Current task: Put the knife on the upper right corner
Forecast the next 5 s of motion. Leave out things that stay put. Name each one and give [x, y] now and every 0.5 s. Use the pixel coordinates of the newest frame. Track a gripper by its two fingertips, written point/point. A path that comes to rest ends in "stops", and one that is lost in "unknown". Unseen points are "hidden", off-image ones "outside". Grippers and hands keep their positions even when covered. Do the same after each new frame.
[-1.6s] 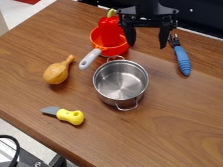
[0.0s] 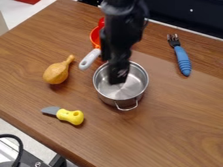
yellow-handled toy knife: [64, 115] [64, 115] [64, 115] [64, 115] [63, 114] [61, 112] [73, 90] [113, 66] [158, 56] [184, 65] [186, 76]
black robot gripper: [106, 60]/[117, 83] [83, 77]/[81, 102] [75, 92]/[66, 118] [73, 102]/[62, 127] [76, 108]/[68, 129] [73, 111]/[68, 126] [86, 87]/[86, 100] [124, 63]/[129, 73] [165, 53]/[174, 61] [188, 61]/[198, 70] [188, 72]/[200, 83]

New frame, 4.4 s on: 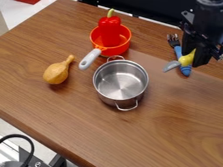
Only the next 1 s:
yellow-handled toy knife: [183, 61] [186, 75] [186, 80]
black robot gripper: [187, 58]/[198, 67] [189, 71]/[200, 81] [186, 75]/[203, 90]

